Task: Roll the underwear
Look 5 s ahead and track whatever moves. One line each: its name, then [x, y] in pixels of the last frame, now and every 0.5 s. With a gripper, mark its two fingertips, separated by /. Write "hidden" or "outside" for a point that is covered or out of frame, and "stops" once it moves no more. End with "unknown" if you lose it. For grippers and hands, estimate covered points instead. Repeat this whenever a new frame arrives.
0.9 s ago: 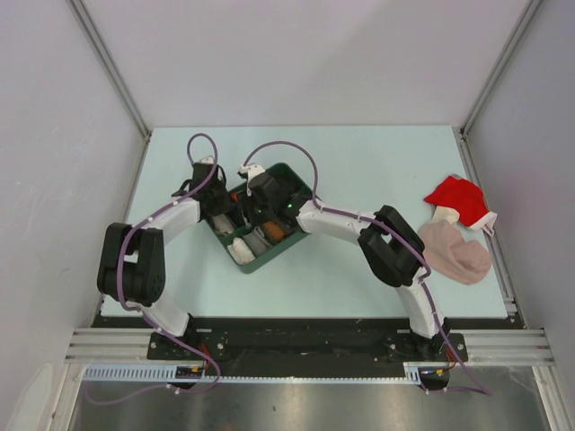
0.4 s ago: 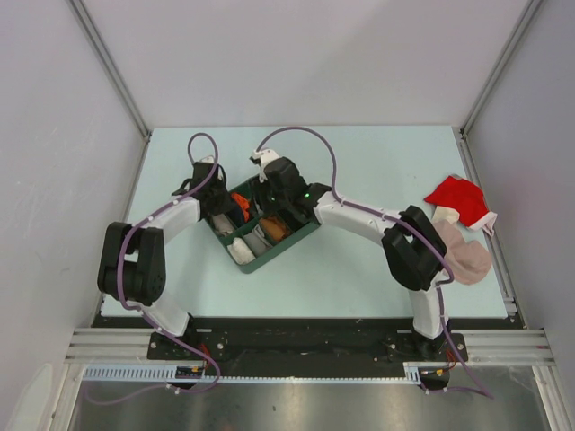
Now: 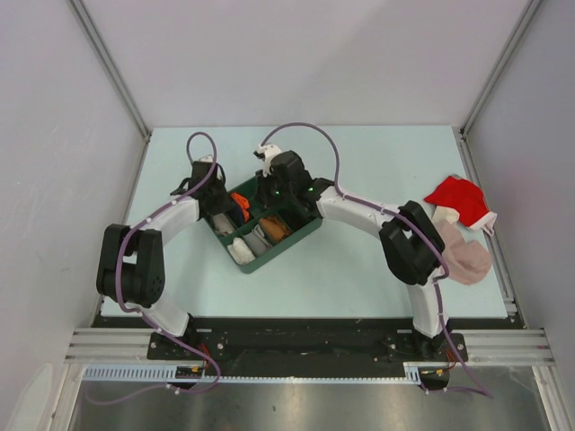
green divided organizer tray: [264, 216] [264, 216] [264, 216] [264, 216] [264, 216] [264, 216] [264, 216] [264, 216] [258, 204] [243, 186] [234, 177]
rolled navy and orange underwear: [237, 208] [237, 208] [237, 208] [237, 210] [237, 210] [237, 210] [237, 210] [237, 209] [232, 196] [219, 177] [211, 169]
robot's left gripper: [228, 207]/[230, 206] [228, 207]/[230, 206] [228, 206]/[230, 205] [233, 199]/[234, 199] [226, 188]/[234, 186] [197, 204]/[223, 197] [202, 235]/[223, 222] [212, 229]/[218, 226] [207, 208]/[207, 208] [188, 187]/[189, 186] [160, 183]/[182, 167]
robot's right gripper: [256, 200]/[257, 199] [244, 207]/[248, 205] [242, 207]/[242, 207] [241, 209]/[243, 208] [241, 196]/[251, 190] [288, 197]/[299, 174] [384, 175]/[405, 161] [383, 205]/[399, 194] [384, 207]/[401, 196] [389, 206]/[408, 195] [403, 193]/[430, 183]

